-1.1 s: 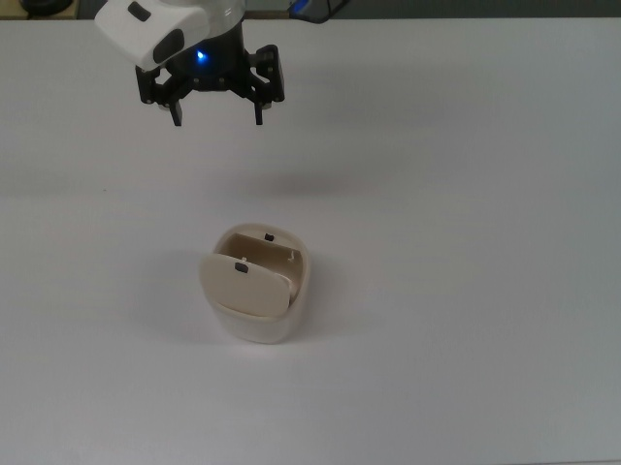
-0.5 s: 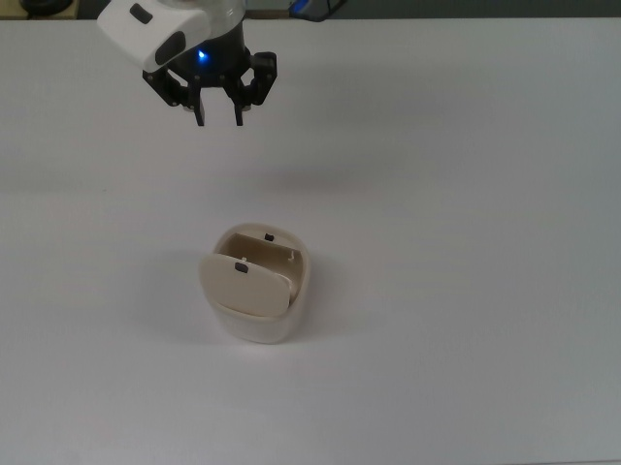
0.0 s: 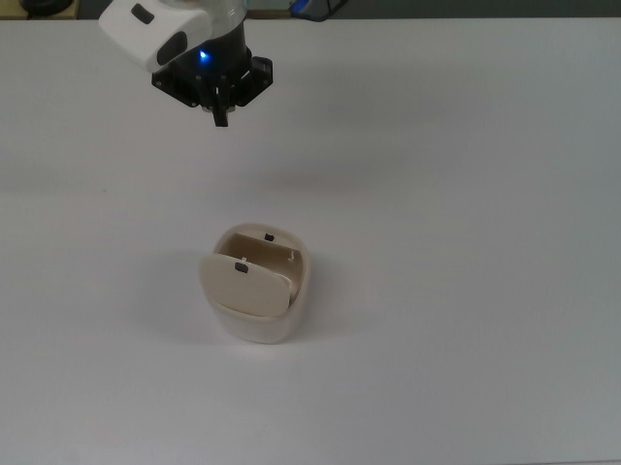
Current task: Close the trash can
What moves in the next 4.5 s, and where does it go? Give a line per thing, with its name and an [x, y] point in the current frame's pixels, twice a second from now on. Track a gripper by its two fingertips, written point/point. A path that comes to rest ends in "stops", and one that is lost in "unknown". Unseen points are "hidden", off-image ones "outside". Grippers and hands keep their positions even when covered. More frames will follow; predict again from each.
beige trash can lid: [245, 285] [245, 285] [245, 285] [247, 282] [254, 273] stops
gripper: [222, 121]/[223, 121] [230, 179]/[231, 179] [222, 267]/[222, 267] [237, 275]/[238, 275] [264, 245]/[265, 245] [279, 239]/[279, 239] [269, 239]/[274, 239] [259, 238]/[283, 239] [241, 234]/[301, 236] [236, 232]/[302, 235]

